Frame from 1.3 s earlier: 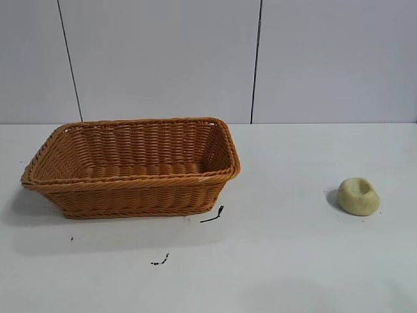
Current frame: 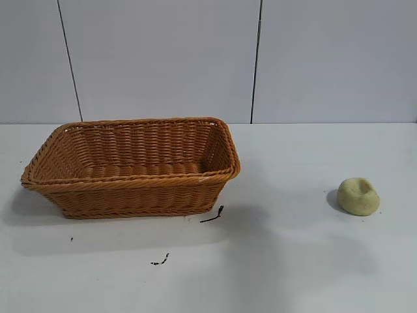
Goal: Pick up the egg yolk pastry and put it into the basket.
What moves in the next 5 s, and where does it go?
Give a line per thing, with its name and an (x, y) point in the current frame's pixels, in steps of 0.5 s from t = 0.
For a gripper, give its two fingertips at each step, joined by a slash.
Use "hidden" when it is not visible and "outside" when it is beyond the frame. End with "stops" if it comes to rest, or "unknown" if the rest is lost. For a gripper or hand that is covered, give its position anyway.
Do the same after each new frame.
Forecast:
pale yellow egg yolk pastry: (358, 196) (358, 196) (358, 196) (358, 195) (349, 169) (294, 101) (233, 44) (167, 124) (155, 167) (150, 171) (150, 171)
robot's right gripper: outside (374, 108)/(416, 106) (339, 165)/(375, 162) (341, 190)/(361, 188) (348, 158)/(352, 158) (339, 52)/(343, 52) (221, 40)/(225, 40) (147, 132)/(151, 130) (143, 163)/(158, 158) (116, 79)/(152, 73) (216, 51)/(246, 47)

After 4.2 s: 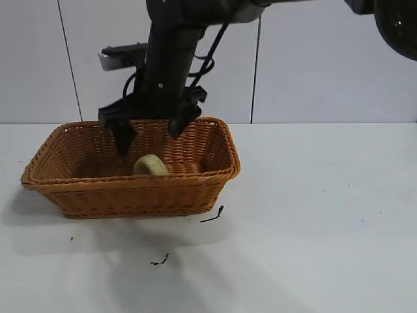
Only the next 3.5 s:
robot's right gripper: (128, 144)/(159, 135) (139, 56)/(174, 52) (272, 48)/(302, 45) (328, 46)/(360, 46) (373, 23)/(413, 25) outside outside outside

